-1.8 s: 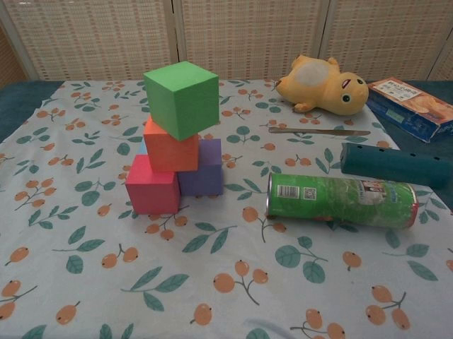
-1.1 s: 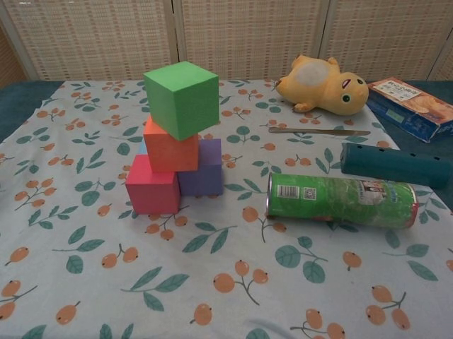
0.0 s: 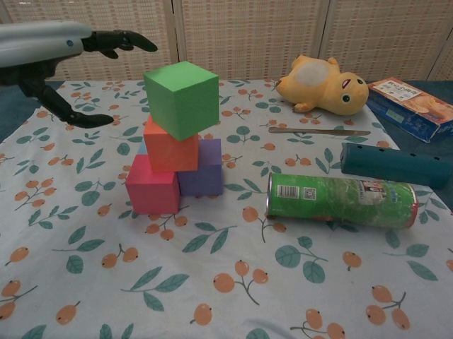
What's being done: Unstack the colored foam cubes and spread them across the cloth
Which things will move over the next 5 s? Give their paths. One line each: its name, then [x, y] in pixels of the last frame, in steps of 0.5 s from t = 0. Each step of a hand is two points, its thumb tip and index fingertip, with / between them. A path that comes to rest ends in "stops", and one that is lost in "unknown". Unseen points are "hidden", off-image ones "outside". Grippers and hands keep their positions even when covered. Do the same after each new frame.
green foam cube: [182, 99] [182, 99] [182, 99] [181, 99] [177, 99] [142, 68] [56, 84] [31, 137] [34, 163] [37, 169] [37, 169]
five-fingered robot hand: [112, 119]/[156, 49] [156, 117]/[203, 40] [196, 118]/[244, 38] [211, 126]/[256, 58] [202, 121]/[241, 55] [168, 91]/[205, 15] [84, 105]/[116, 38] [51, 148]/[77, 89] [57, 154]/[81, 94] [75, 145]/[105, 83] [118, 144]/[155, 82]

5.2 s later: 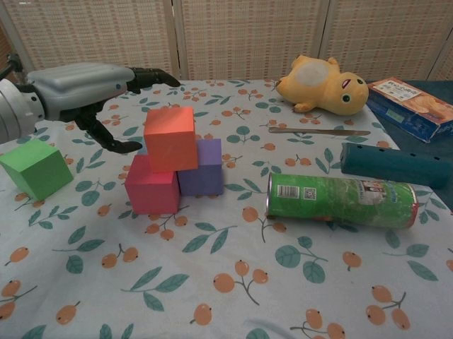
orange foam cube: [171, 139] [176, 138] [176, 136] [176, 140] [176, 141] [178, 138] [173, 124] [101, 135] [37, 175] [33, 198] [45, 206]
five-fingered robot hand: [141, 145]/[179, 85] [152, 153]/[191, 96] [156, 154]/[195, 97] [158, 154]/[196, 99] [161, 160]/[200, 102] [164, 160]/[200, 111] [161, 145]/[193, 93] [88, 159]/[121, 101] [23, 200]/[53, 138] [11, 224]/[44, 149] [25, 223]/[53, 142]

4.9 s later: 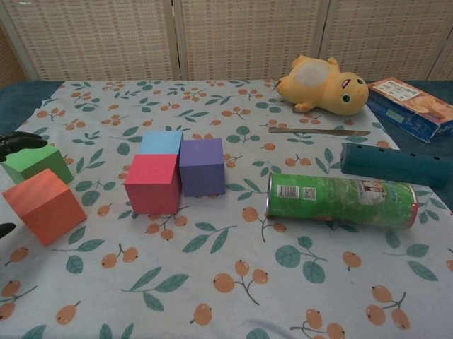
pink foam cube: [154, 184] [154, 184] [154, 184] [154, 184] [154, 184] [158, 183] [158, 184] [148, 185] [123, 184] [109, 179] [85, 161]
light blue foam cube: [161, 157] [161, 157] [161, 157] [161, 157] [161, 157] [163, 156] [162, 156] [159, 155] [147, 150] [131, 155] [125, 157]
five-fingered robot hand: [14, 226]/[47, 143] [67, 212]/[80, 137] [115, 207]/[121, 137] [146, 214]/[160, 145] [151, 216]/[167, 150] [165, 209]/[178, 146] [173, 203]/[183, 150] [165, 197]/[172, 158] [132, 184]/[133, 162] [106, 174]/[105, 158] [73, 154]/[70, 137]

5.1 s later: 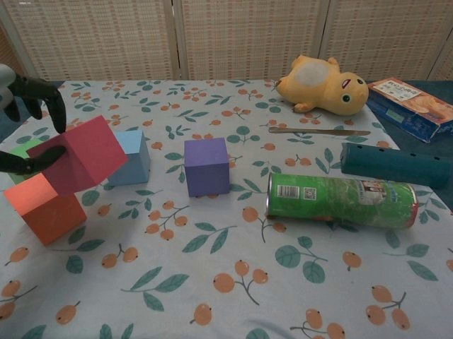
pink foam cube: [78, 155] [34, 127] [21, 138] [23, 166] [81, 208] [198, 226] [185, 227] stops
light blue foam cube: [125, 157] [125, 157] [125, 157] [125, 157] [125, 157] [125, 157] [125, 157] [125, 157] [122, 156] [116, 154] [111, 156]
five-fingered robot hand: [64, 149]/[61, 131] [16, 123]/[10, 106] [1, 135]/[0, 117] outside [15, 178]/[30, 139] [42, 183]/[71, 111] [117, 185]/[158, 115] [163, 178]/[206, 120] [162, 170]/[201, 121] [130, 167]/[163, 123] [117, 169]/[148, 125]

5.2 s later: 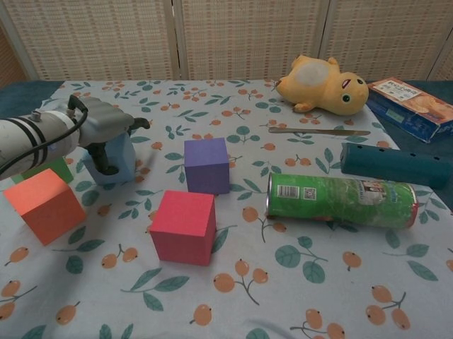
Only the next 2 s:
light blue foam cube: [110, 157] [152, 133] [182, 115] [196, 121] [213, 131]
five-fingered robot hand: [118, 170]/[149, 126] [156, 147]/[184, 106] [184, 131]/[216, 84] [170, 119]/[204, 71] [107, 110]/[139, 59]

